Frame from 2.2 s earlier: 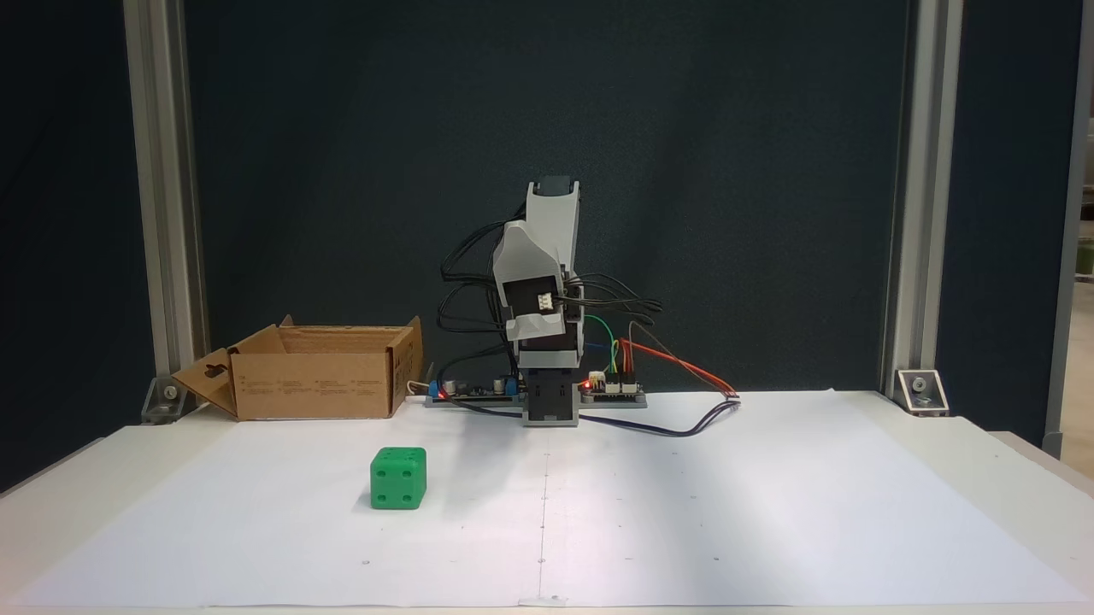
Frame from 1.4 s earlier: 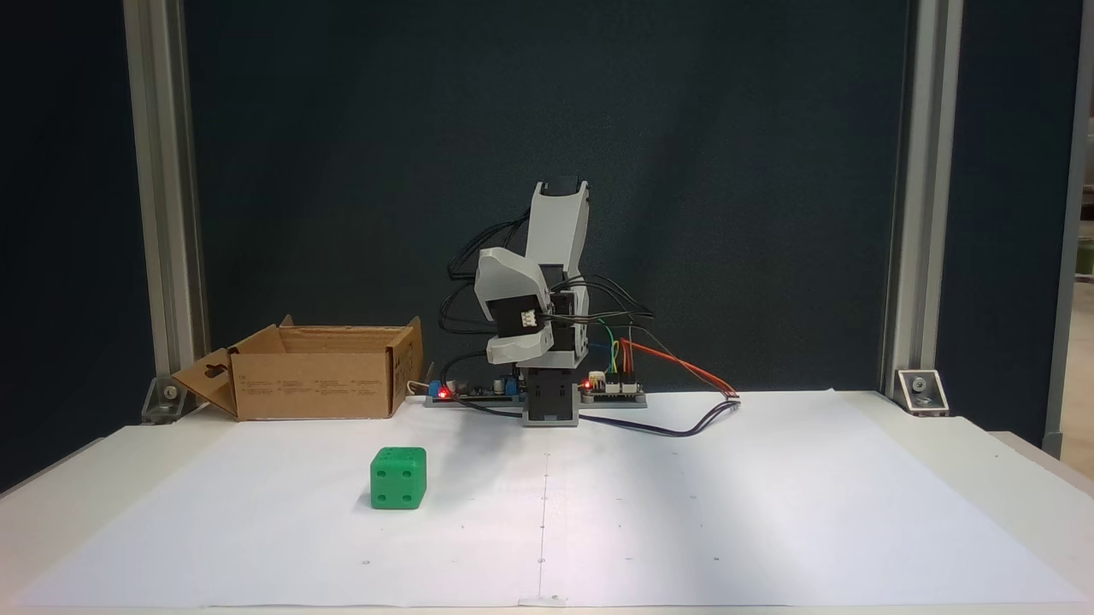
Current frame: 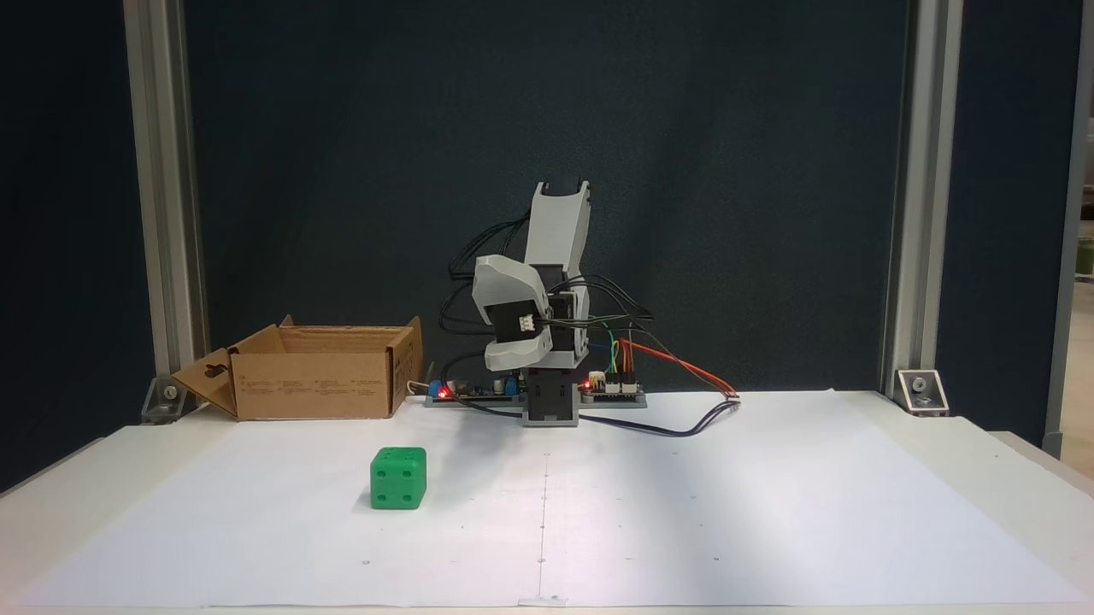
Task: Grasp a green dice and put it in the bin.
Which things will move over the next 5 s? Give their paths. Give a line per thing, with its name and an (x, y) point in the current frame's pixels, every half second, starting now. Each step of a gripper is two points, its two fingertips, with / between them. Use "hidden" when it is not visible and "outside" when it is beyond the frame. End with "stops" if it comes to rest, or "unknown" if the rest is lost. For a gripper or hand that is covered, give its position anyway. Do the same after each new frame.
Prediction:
gripper: (505, 228)/(512, 297) (517, 229)/(517, 298) (526, 322)/(533, 386) (507, 247)/(519, 305) (427, 324)/(457, 333) (383, 302)/(398, 315) (386, 354)/(395, 354) (366, 376)/(379, 376) (366, 416)/(382, 412) (360, 436)/(376, 431) (360, 459)/(376, 451)

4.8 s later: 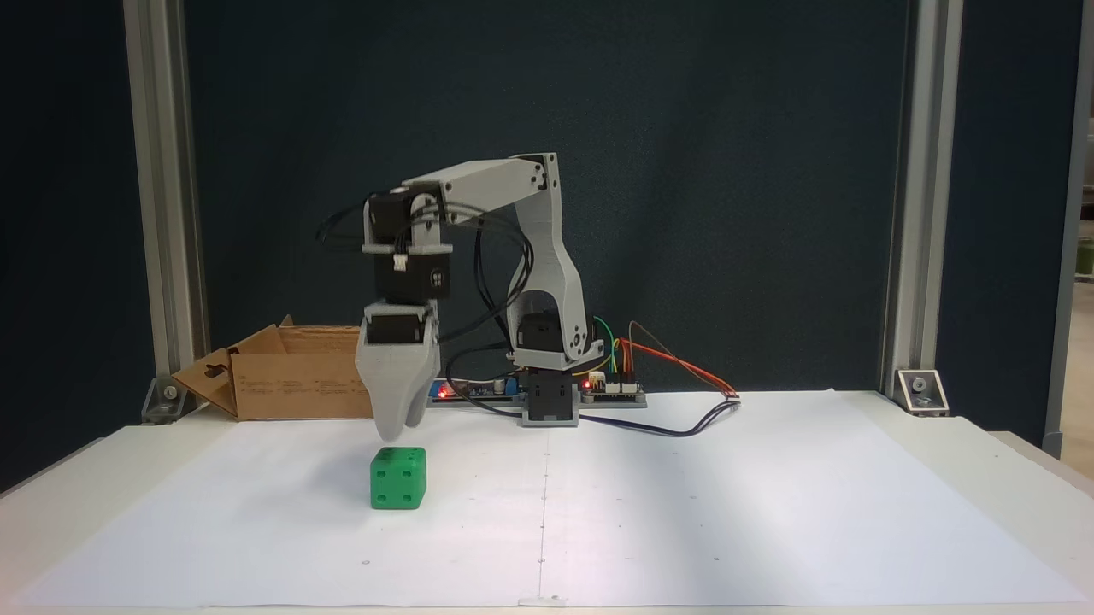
green dice: (398, 478) (398, 478) (398, 478) (399, 478) (400, 478) (400, 478) (416, 381) (397, 303) (320, 290) (315, 342) hidden
gripper: (363, 454)/(378, 446) (353, 478)/(372, 466) (362, 510)/(381, 493) (351, 513)/(375, 500) (360, 530)/(380, 516) (360, 532)/(376, 522) (371, 515)/(382, 509) (348, 281)/(370, 294) (246, 279)/(273, 293) (251, 344)/(277, 353) (179, 225)/(229, 266)

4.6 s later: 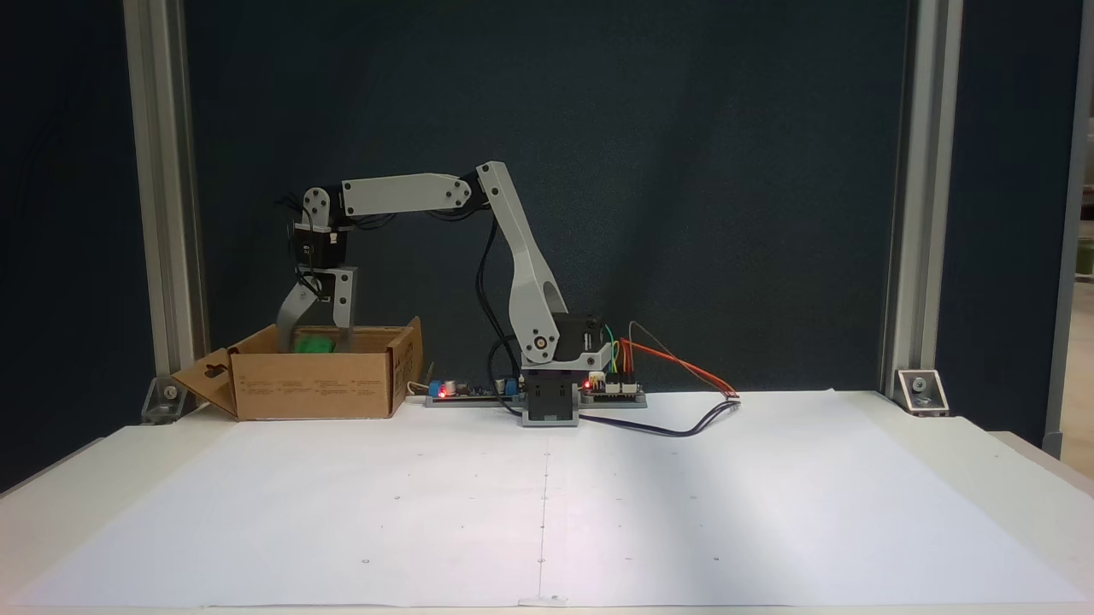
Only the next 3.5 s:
gripper: (240, 339)/(277, 352) (174, 182)/(225, 234) (447, 214)/(476, 278) (539, 261)/(551, 328) (538, 261)/(549, 333) (536, 195)/(545, 263) stops

